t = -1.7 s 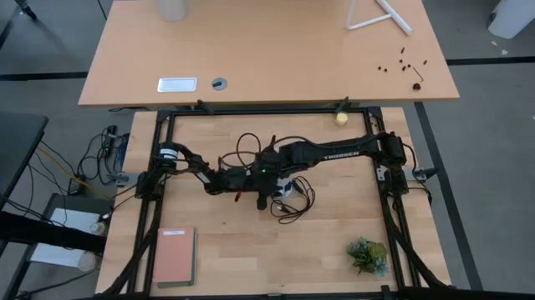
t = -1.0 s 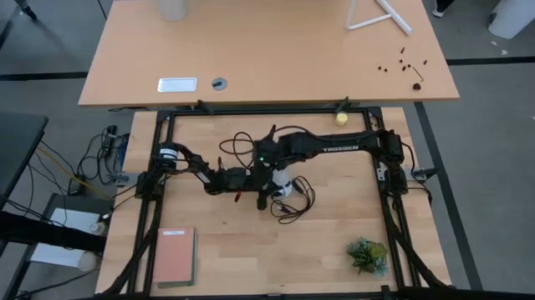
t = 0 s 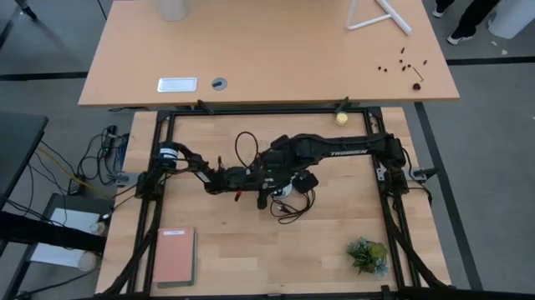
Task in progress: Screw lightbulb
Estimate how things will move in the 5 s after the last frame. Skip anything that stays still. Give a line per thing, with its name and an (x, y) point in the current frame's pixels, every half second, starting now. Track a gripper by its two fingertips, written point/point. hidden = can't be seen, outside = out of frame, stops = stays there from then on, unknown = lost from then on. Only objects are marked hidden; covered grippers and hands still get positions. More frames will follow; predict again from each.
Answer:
robot's right gripper: (296, 176)/(285, 160) (288, 184)/(276, 169) (283, 188)/(272, 173) (282, 184)/(274, 173) (278, 188)/(276, 173) (275, 186)/(284, 176) (274, 189)/(286, 176) (277, 187)/(287, 171) (280, 186)/(273, 166) (284, 190)/(273, 174) (279, 187)/(274, 174)

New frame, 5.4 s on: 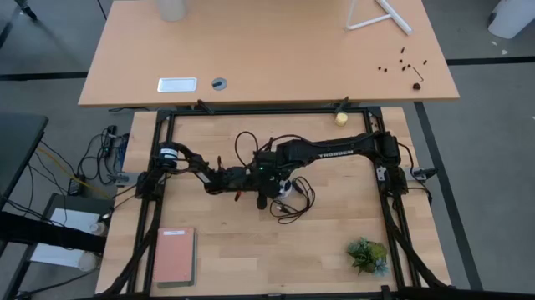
robot's right gripper: (270, 187)/(277, 174) (267, 184)/(275, 172) (268, 175)/(275, 160) (285, 175)/(274, 161) (286, 183)/(276, 165) (283, 189)/(272, 171) (283, 188)/(272, 175) (280, 186)/(273, 173) (273, 185)/(276, 171) (273, 182)/(282, 171) (271, 189)/(276, 170)

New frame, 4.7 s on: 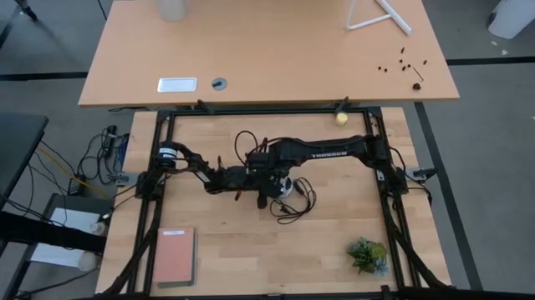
robot's right gripper: (272, 183)/(278, 169) (273, 190)/(276, 172) (285, 179)/(272, 163) (288, 185)/(271, 173) (286, 187)/(276, 177) (276, 189)/(275, 174) (271, 181)/(281, 172) (267, 176)/(278, 167) (270, 169)/(280, 159) (278, 175)/(287, 162) (303, 175)/(311, 165)

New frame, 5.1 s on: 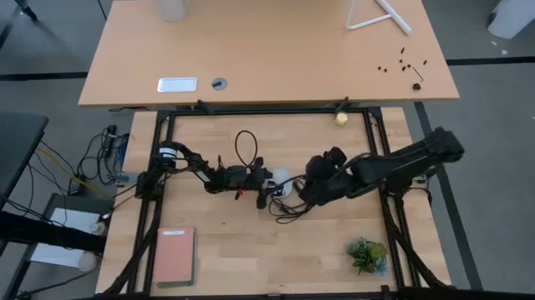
white light bulb: (281, 177) (281, 177) (281, 179) (281, 181) (280, 182) (280, 180) (280, 186) stops
silver lamp base: (281, 187) (281, 187) (280, 190) (280, 192) (280, 193) (280, 191) (279, 196) stops
black power cord: (293, 202) (293, 202) (293, 204) (292, 205) (292, 207) (290, 207) (289, 211) (289, 211) (288, 210) (288, 215) (288, 215)
robot's right gripper: (302, 176)/(310, 166) (295, 187)/(299, 177) (282, 190)/(287, 180) (279, 191)/(284, 179) (279, 201)/(283, 189) (285, 196)/(290, 185) (280, 193)/(284, 182) (280, 207)/(283, 196) (284, 197)/(288, 186) (276, 198)/(280, 187) (277, 206)/(281, 195)

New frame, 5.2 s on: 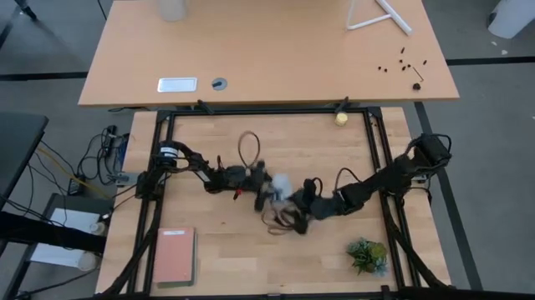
white light bulb: (280, 182) (280, 182) (279, 183) (278, 185) (278, 184) (278, 186) (279, 179) (279, 176) (277, 186) (273, 195) (274, 194)
silver lamp base: (279, 193) (279, 194) (279, 195) (278, 196) (278, 196) (277, 197) (278, 191) (278, 188) (277, 198) (273, 206) (274, 204)
black power cord: (288, 213) (288, 211) (288, 210) (287, 212) (286, 212) (286, 215) (285, 212) (285, 211) (283, 216) (280, 223) (280, 223)
robot's left gripper: (283, 182)/(282, 192) (283, 181)/(282, 190) (283, 185)/(282, 194) (282, 186)/(281, 195) (282, 184)/(281, 193) (281, 189)/(279, 198) (282, 182)/(281, 191) (281, 178)/(282, 187) (281, 189)/(279, 198) (279, 198)/(275, 206) (280, 196)/(276, 205)
robot's right gripper: (281, 210)/(285, 198) (288, 198)/(293, 187) (281, 196)/(286, 185) (279, 199)/(283, 188) (283, 200)/(288, 189) (278, 196)/(281, 185) (277, 188)/(283, 178) (279, 185)/(286, 177) (279, 197)/(283, 185) (272, 204)/(273, 187) (274, 207)/(276, 190)

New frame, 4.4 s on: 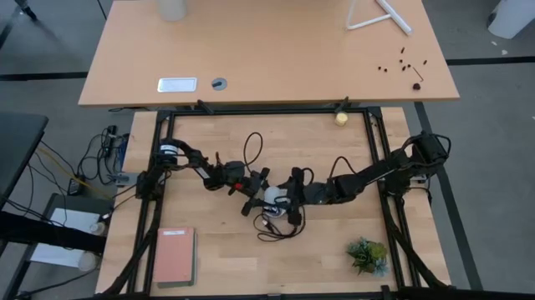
robot's right gripper: (273, 204)/(275, 188) (273, 205)/(275, 189) (278, 204)/(279, 185) (278, 206)/(277, 187) (275, 207)/(271, 189) (278, 204)/(269, 191) (273, 202)/(274, 187) (269, 196)/(281, 187) (265, 201)/(277, 185) (271, 187)/(281, 169) (286, 195)/(272, 178)

